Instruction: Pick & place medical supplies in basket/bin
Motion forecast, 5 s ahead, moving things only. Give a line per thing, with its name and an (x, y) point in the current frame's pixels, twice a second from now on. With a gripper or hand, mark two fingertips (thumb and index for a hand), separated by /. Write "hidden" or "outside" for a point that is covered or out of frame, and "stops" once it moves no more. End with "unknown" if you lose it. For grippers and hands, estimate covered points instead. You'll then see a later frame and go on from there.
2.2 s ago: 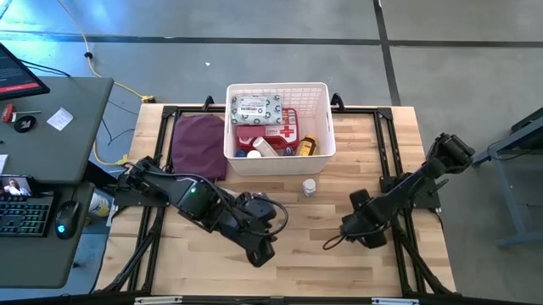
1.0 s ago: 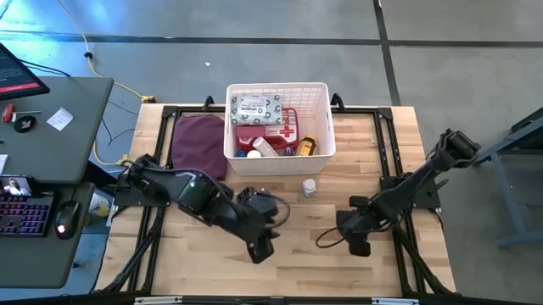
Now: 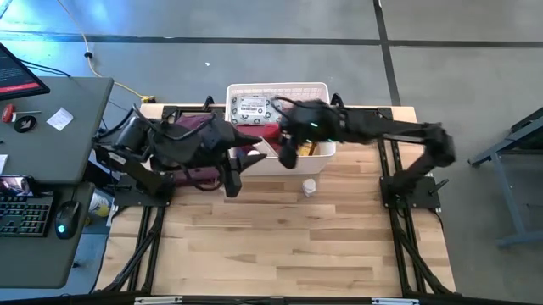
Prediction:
red bottle: (272, 132) (259, 134) (248, 136) (247, 141) (247, 145) stops
robot's left gripper: (262, 139)/(267, 156) (239, 127)/(243, 143) (227, 105)/(236, 119) (218, 92)/(229, 104) (216, 90)/(228, 102) (213, 84)/(226, 95) (222, 93)/(233, 105) (249, 124)/(256, 139) (277, 150)/(284, 166) (292, 158)/(301, 172) (293, 143)/(302, 156)
robot's right gripper: (270, 140)/(272, 133) (249, 133)/(251, 128) (251, 141)/(253, 132) (247, 138)/(249, 126) (262, 137)/(265, 126) (287, 145)/(290, 136) (308, 172)/(314, 163) (320, 208)/(328, 199) (325, 216)/(334, 207) (324, 210)/(333, 202) (326, 200)/(334, 191)

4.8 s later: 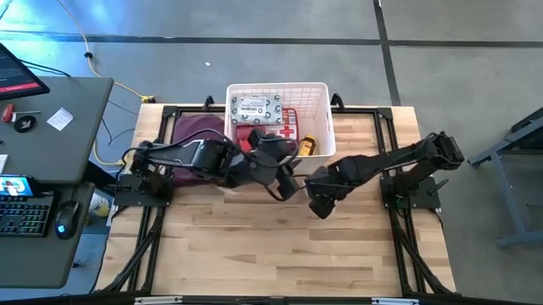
robot's left gripper: (293, 147)/(302, 160) (292, 140)/(302, 153) (293, 135)/(302, 147) (304, 130)/(314, 141) (309, 128)/(319, 140) (275, 125)/(280, 140) (245, 129)/(247, 144) (224, 97)/(228, 111) (230, 98)/(233, 112) (230, 98)/(234, 111) (234, 99)/(239, 110)
robot's right gripper: (326, 203)/(334, 194) (328, 197)/(336, 188) (331, 198)/(338, 188) (336, 206)/(344, 197) (335, 211)/(344, 202) (323, 206)/(332, 199) (304, 196)/(313, 192) (305, 196)/(314, 189) (305, 195)/(317, 187) (306, 192)/(322, 181) (303, 191)/(318, 181)

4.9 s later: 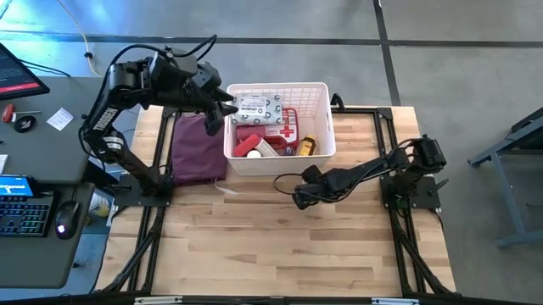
small white bottle: hidden hidden (311, 185) (310, 141) (303, 108) hidden hidden hidden hidden (300, 111) (298, 111)
robot's left gripper: (233, 98)/(238, 110) (236, 103)/(242, 114) (236, 106)/(242, 117) (239, 105)/(245, 116) (239, 106)/(245, 117) (236, 108)/(242, 119) (236, 108)/(242, 120) (237, 109)/(242, 121) (239, 112)/(241, 126) (236, 116)/(237, 130) (237, 115)/(238, 129)
robot's right gripper: (303, 192)/(318, 182) (305, 189)/(316, 182) (308, 193)/(314, 188) (307, 148)/(311, 143) (297, 112)/(302, 108) (291, 116)/(297, 113) (301, 116)/(308, 113) (298, 111)/(305, 110) (293, 111)/(304, 110) (294, 107)/(307, 105) (288, 100)/(296, 99)

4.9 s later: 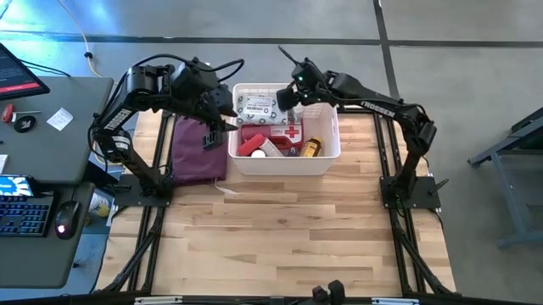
small white bottle: (298, 111) hidden hidden (311, 123) stops
robot's left gripper: (236, 116)/(238, 130) (238, 115)/(239, 129) (237, 116)/(238, 130) (238, 115)/(240, 128) (245, 109)/(247, 123) (244, 99)/(247, 113) (241, 121)/(243, 129) (222, 146)/(222, 147) (222, 169)/(222, 170) (221, 181)/(221, 181) (220, 178)/(221, 184)
robot's right gripper: (287, 97)/(296, 95) (290, 110)/(291, 110) (301, 107)/(301, 107) (302, 102)/(302, 102) (301, 95)/(301, 95) (309, 103)/(310, 103) (321, 135)/(321, 135) (351, 140)/(351, 140) (342, 153)/(342, 153) (340, 156)/(340, 156) (337, 176)/(337, 176)

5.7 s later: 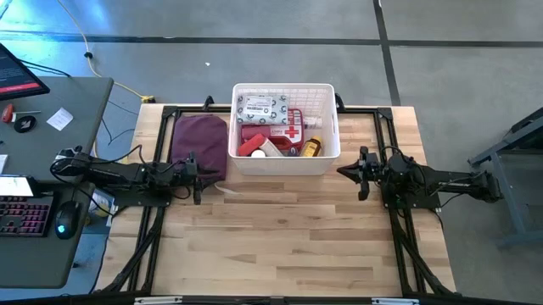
human hand: outside outside outside outside outside outside outside (39, 217)/(58, 200) (46, 217)/(61, 198) (49, 221)/(61, 204) (48, 222)/(60, 205)

